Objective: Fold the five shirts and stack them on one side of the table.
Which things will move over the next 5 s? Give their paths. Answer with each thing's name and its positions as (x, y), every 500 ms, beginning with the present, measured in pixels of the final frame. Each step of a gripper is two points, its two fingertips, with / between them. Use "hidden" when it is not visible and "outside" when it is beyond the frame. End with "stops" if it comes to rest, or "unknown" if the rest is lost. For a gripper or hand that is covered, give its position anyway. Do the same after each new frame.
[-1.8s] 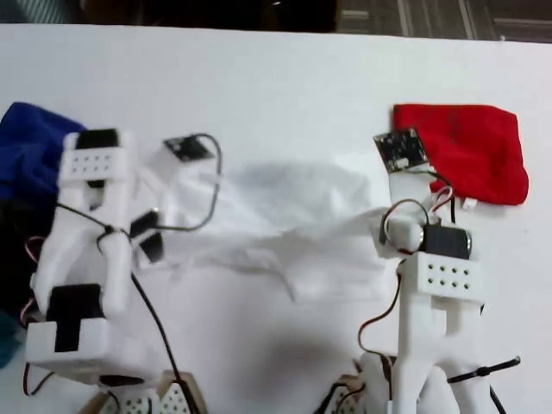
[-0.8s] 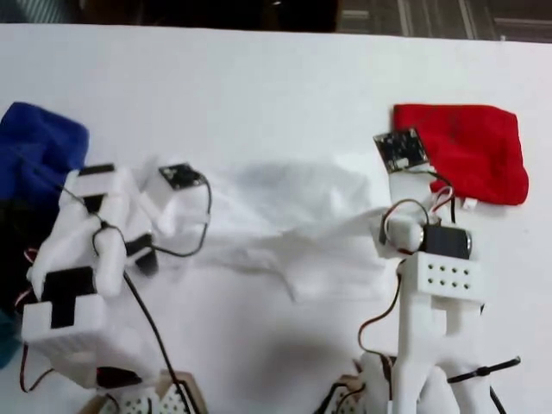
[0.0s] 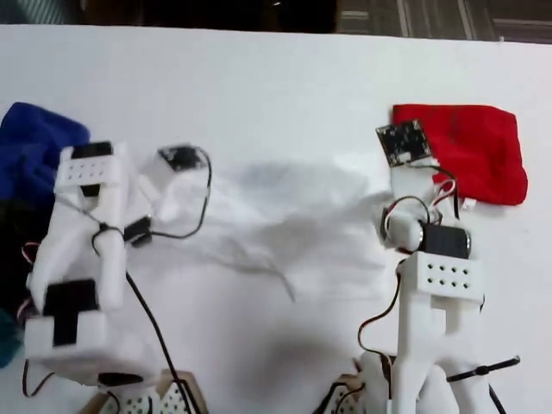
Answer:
white printed T-shirt: (269, 223) (270, 201) (271, 179) (285, 225) (283, 270) (280, 290) (280, 296) (285, 261) (294, 248) (287, 285) (280, 270)
left gripper: (124, 233)/(132, 241) (87, 165)/(96, 172) (49, 96)/(59, 104) (29, 157)/(43, 169) (28, 194)/(44, 207) (25, 212)/(43, 227) (40, 225)/(58, 237) (48, 211)/(64, 220) (43, 208)/(60, 218) (37, 231)/(57, 244) (49, 208)/(65, 219)
right gripper: (390, 211)/(398, 210) (439, 133)/(451, 134) (488, 54)/(505, 58) (525, 108)/(541, 122) (529, 208)/(548, 214) (526, 261)/(549, 259) (535, 249)/(550, 250) (538, 143)/(550, 149) (544, 132)/(550, 140) outside outside

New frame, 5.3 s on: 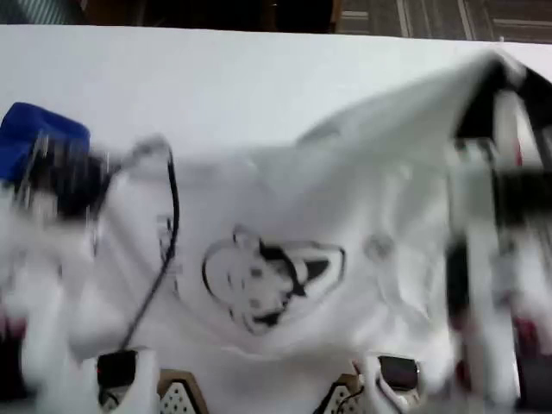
white printed T-shirt: (280, 235) (272, 189) (267, 173) (266, 187) (266, 196) (266, 203) (267, 210) (269, 221) (270, 225) stops
left gripper: (62, 174)/(73, 181) (109, 100)/(119, 106) (130, 82)/(139, 87) (141, 110)/(148, 115) (143, 144)/(151, 149) (143, 170)/(150, 175) (141, 191)/(148, 197) (137, 234)/(144, 239) (138, 255)/(146, 260) (138, 259)/(146, 265) (139, 256)/(159, 271)
right gripper: (497, 59)/(520, 71) (418, 20)/(430, 18) (390, 27)/(401, 26) (375, 78)/(384, 76) (370, 116)/(378, 115) (372, 140)/(380, 139) (379, 154)/(387, 153) (383, 220)/(391, 219) (388, 260)/(396, 259) (382, 277)/(391, 276) (381, 282)/(396, 274)

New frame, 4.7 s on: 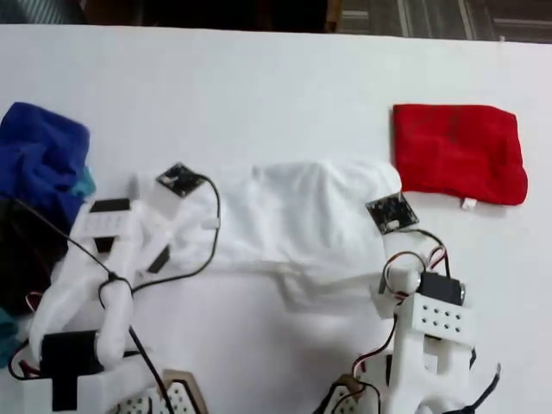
left gripper: (138, 259)/(147, 265) (140, 254)/(167, 275) (118, 190)/(142, 205) (138, 181)/(160, 194) (158, 172)/(179, 183) (145, 164)/(164, 174) (135, 159)/(154, 170) (128, 164)/(148, 176) (136, 210)/(152, 220) (142, 235)/(154, 243) (142, 236)/(154, 244)
right gripper: (382, 277)/(391, 276) (379, 285)/(399, 273) (402, 260)/(425, 253) (377, 217)/(400, 211) (353, 173)/(375, 169) (364, 156)/(386, 154) (356, 146)/(379, 142) (351, 151)/(374, 145) (349, 216)/(369, 208) (334, 259)/(351, 250) (322, 268)/(337, 258)

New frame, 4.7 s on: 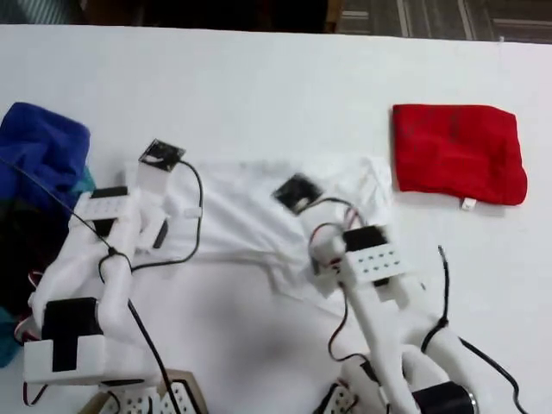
right gripper: (323, 269)/(338, 259) (321, 268)/(336, 257) (319, 267)/(334, 255) (318, 265)/(333, 253) (319, 272)/(334, 260) (318, 283)/(333, 270) (312, 293)/(328, 279) (297, 299)/(313, 283) (297, 293)/(312, 276) (314, 286)/(329, 271) (301, 294)/(316, 278)

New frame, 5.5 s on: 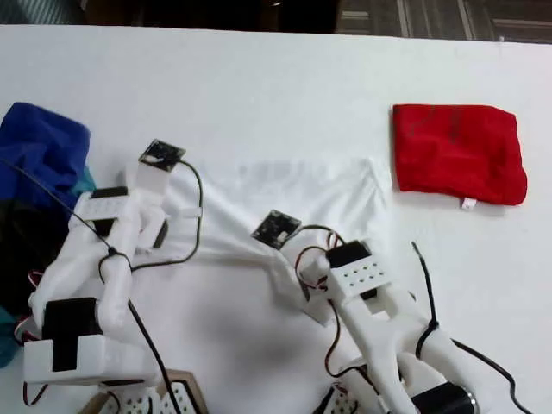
white printed T-shirt: (268, 222) (268, 222) (268, 222) (268, 222) (266, 220) (262, 215) (259, 210) stops
right gripper: (312, 297)/(327, 280) (305, 304)/(319, 290) (308, 304)/(319, 293) (312, 300)/(319, 292) (315, 279)/(321, 272) (322, 235)/(327, 228) (330, 188)/(336, 181) (346, 160)/(352, 154) (348, 200)/(356, 193) (356, 194)/(366, 185) (361, 182)/(375, 171)

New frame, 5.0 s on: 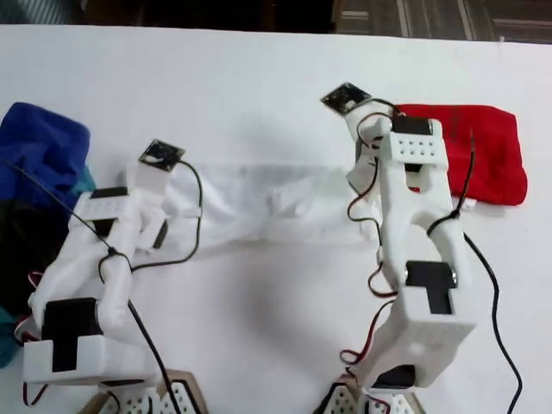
left gripper: (142, 236)/(154, 244) (142, 236)/(154, 244) (142, 236)/(154, 244) (142, 236)/(154, 244) (142, 236)/(154, 244) (142, 235)/(154, 243) (142, 230)/(154, 237) (142, 226)/(154, 231) (140, 221)/(153, 226) (131, 220)/(144, 224) (124, 218)/(136, 222)
right gripper: (361, 182)/(375, 171) (308, 211)/(320, 200) (292, 194)/(304, 184) (288, 197)/(300, 188) (294, 206)/(306, 199) (305, 217)/(317, 210) (334, 233)/(346, 228) (364, 249)/(375, 245) (385, 257)/(395, 254) (373, 233)/(383, 230) (363, 214)/(373, 211)

